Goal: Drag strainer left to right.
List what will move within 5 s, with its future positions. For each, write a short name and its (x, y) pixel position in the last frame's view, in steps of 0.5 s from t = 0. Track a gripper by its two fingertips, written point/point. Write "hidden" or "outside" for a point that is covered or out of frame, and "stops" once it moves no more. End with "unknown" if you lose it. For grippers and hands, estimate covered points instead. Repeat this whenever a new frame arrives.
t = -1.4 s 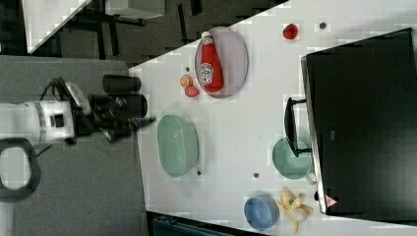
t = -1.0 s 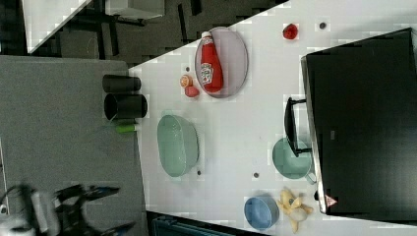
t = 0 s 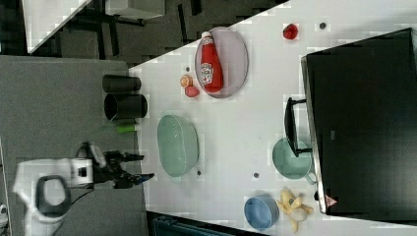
green oval strainer: (177, 145) (177, 145) (177, 145) (177, 145) (179, 146) (185, 146) (192, 145) (205, 143) (219, 139) (233, 137) (241, 136)
black robot gripper: (144, 157)/(154, 175) (157, 151)/(164, 171) (169, 144)/(175, 168) (182, 138)/(185, 164) (184, 134)/(188, 161) (190, 131)/(194, 159) (201, 130)/(205, 157) (214, 125)/(217, 155) (228, 121)/(231, 152) (245, 118)/(247, 150) (254, 117)/(257, 149)

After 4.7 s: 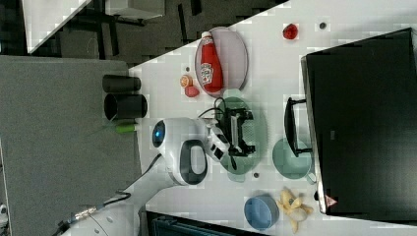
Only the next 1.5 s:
green oval strainer: (239, 136) (243, 137) (246, 138) (250, 139)
black robot gripper: (253, 116)/(255, 149) (254, 118)/(259, 149) (256, 121)/(263, 149) (257, 123)/(267, 149)

